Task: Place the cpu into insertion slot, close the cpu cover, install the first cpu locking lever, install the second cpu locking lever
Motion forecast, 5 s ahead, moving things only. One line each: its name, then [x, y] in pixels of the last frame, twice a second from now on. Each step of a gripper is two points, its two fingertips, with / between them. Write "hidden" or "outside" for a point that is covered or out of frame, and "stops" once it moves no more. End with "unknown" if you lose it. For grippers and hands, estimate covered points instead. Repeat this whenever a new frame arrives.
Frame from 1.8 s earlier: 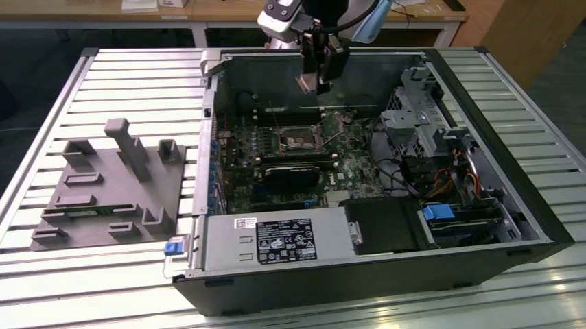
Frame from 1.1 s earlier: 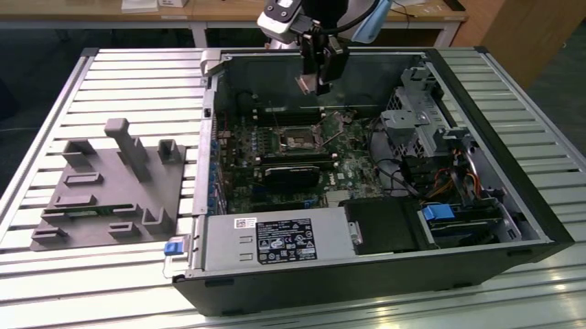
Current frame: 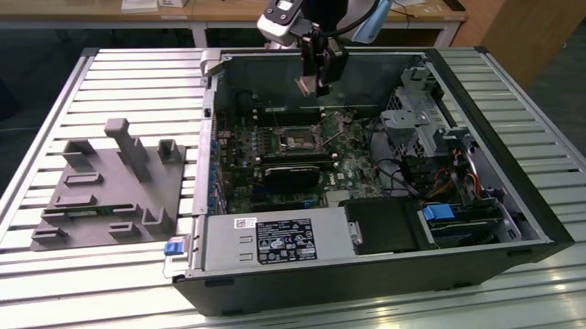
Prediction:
square silver CPU: [312, 84] [312, 86] [312, 88] [311, 90] [311, 92] [311, 92] [310, 93] [309, 94] stops
gripper: [319, 105]/[309, 88] [319, 107]/[309, 90] [318, 109]/[308, 92] [318, 111]/[309, 94] [317, 113]/[309, 95] [316, 114]/[308, 96] [315, 114]/[307, 97] [314, 115]/[306, 98] stops

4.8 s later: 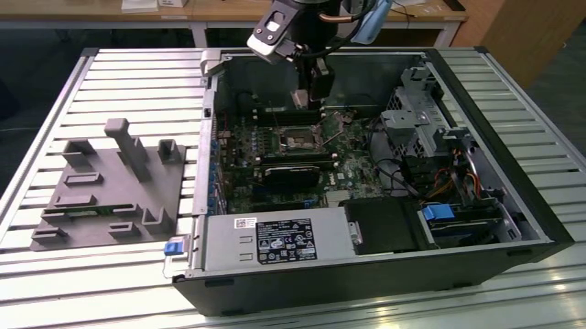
square silver CPU: [308, 98] [307, 99] [306, 100] [305, 101] [305, 103] [304, 105] [304, 108] [303, 110] [302, 113] [302, 116] [301, 119]
gripper: [312, 118]/[305, 101] [311, 119]/[304, 102] [311, 120]/[303, 103] [310, 121]/[303, 103] [309, 122]/[302, 105] [309, 123]/[302, 106] [308, 127]/[302, 109] [307, 129]/[301, 112] [306, 132]/[301, 115] [305, 135]/[300, 118] [305, 139]/[300, 122]

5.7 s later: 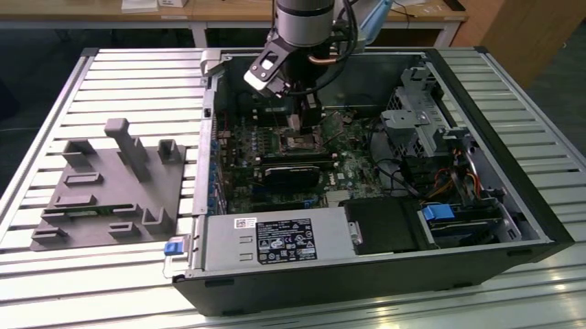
square silver CPU: [301, 122] [301, 123] [301, 124] [301, 125] [301, 126] [301, 128] [301, 129] [301, 131] [300, 133] stops
gripper: [305, 140]/[300, 123] [305, 141]/[300, 124] [304, 142]/[300, 125] [304, 143]/[300, 126] [304, 144]/[299, 127] [304, 145]/[299, 128] [304, 146]/[299, 129] [303, 147]/[299, 131] stops

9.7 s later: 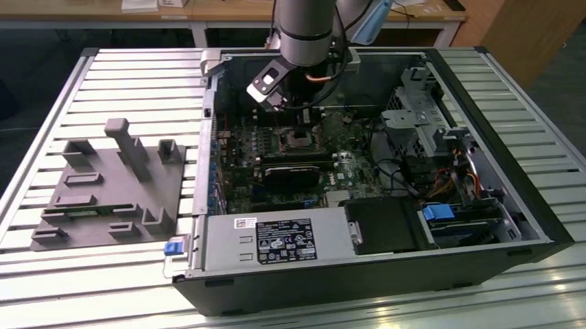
gripper: [300, 145]/[298, 136] [299, 140]/[299, 139] [299, 139]/[299, 138] [300, 137]/[299, 137] [300, 136]/[300, 135] [300, 134]/[300, 134] [300, 131]/[300, 131] [300, 127]/[300, 126] stops

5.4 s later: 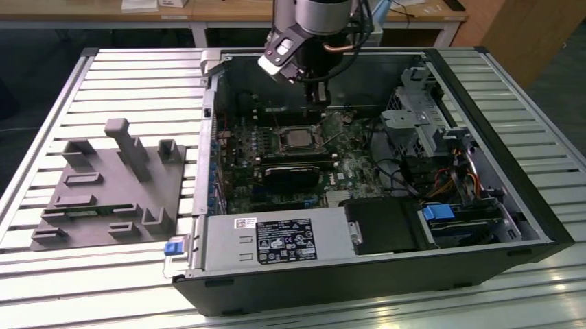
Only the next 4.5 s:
gripper: [310, 125]/[310, 125] [315, 125]/[315, 124] [317, 125]/[317, 124] [321, 124]/[321, 124] [325, 124]/[325, 124] [328, 124]/[328, 124] [330, 124]/[330, 124] [332, 124]/[332, 124] stops

